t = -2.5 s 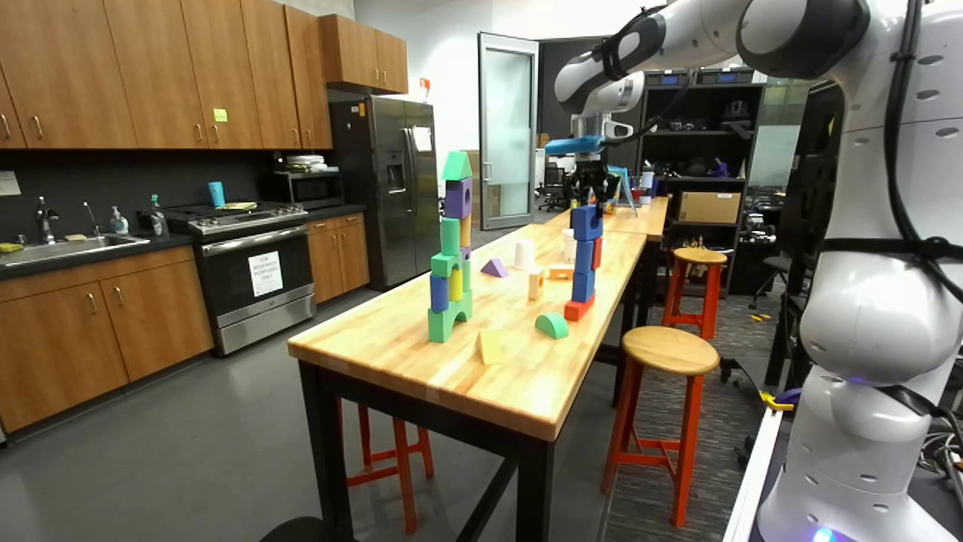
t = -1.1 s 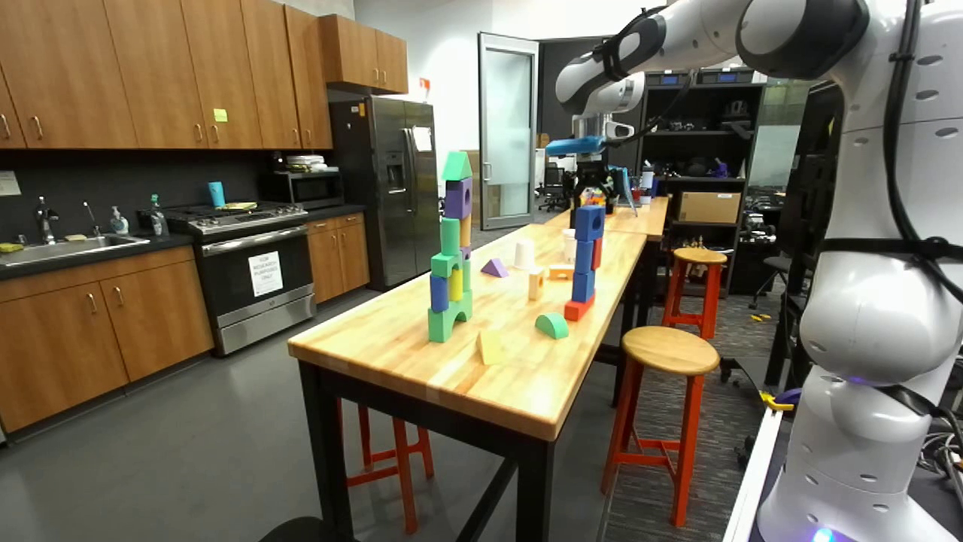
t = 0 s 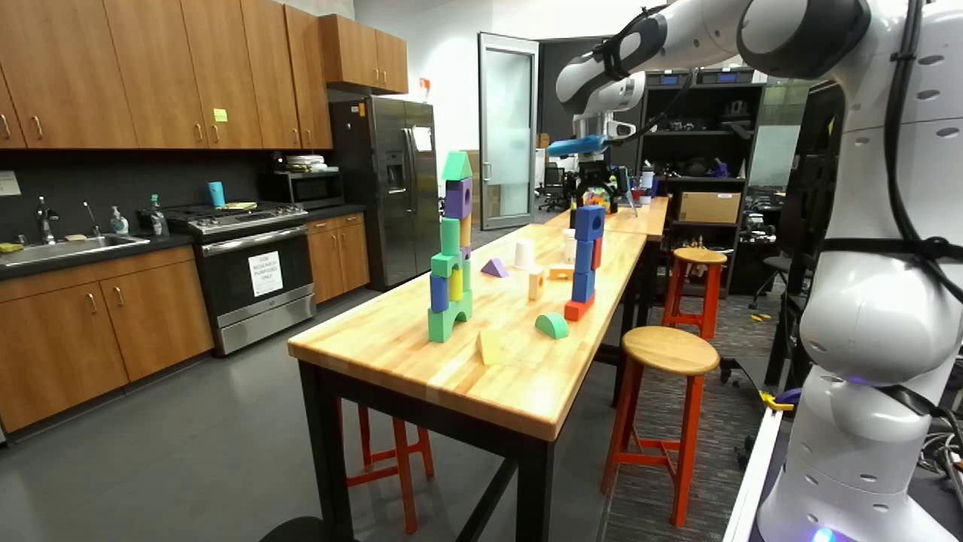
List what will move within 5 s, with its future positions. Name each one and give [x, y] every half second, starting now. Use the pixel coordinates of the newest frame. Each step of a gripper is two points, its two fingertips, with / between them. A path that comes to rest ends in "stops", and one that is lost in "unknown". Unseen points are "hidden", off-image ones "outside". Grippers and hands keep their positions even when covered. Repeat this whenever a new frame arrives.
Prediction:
gripper: [613, 215]/[582, 214] [608, 199]/[577, 196] [630, 149]/[594, 147] [647, 138]/[607, 142] [647, 138]/[606, 142] [643, 138]/[603, 142] [640, 132]/[601, 142] [639, 130]/[606, 146] [660, 128]/[628, 149] [660, 129]/[627, 150] [648, 149]/[621, 165]

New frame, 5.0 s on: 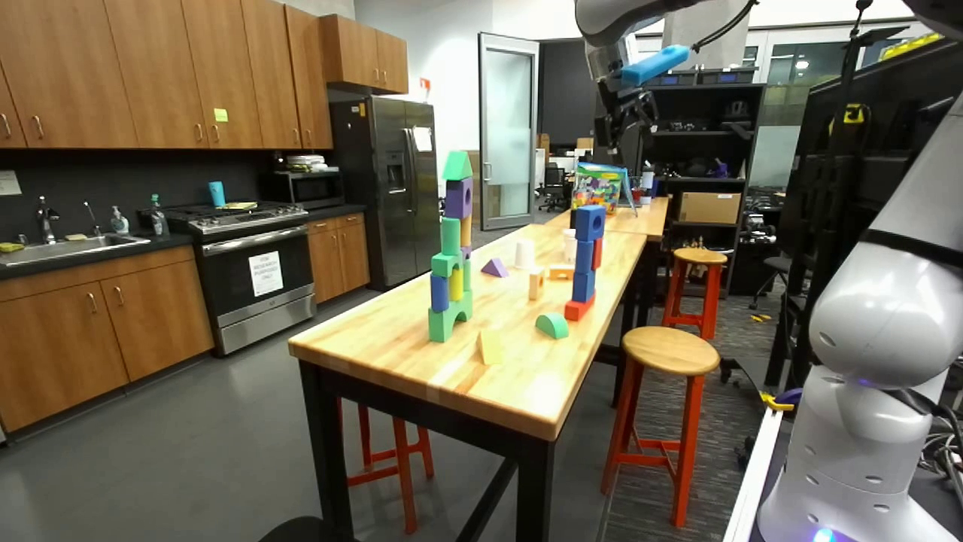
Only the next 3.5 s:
gripper: [648, 149]/[621, 165] [648, 166]/[620, 177] [643, 167]/[617, 178] [642, 168]/[617, 178] [641, 170]/[615, 181] [640, 175]/[615, 186] [638, 183]/[612, 191] [638, 185]/[611, 193]

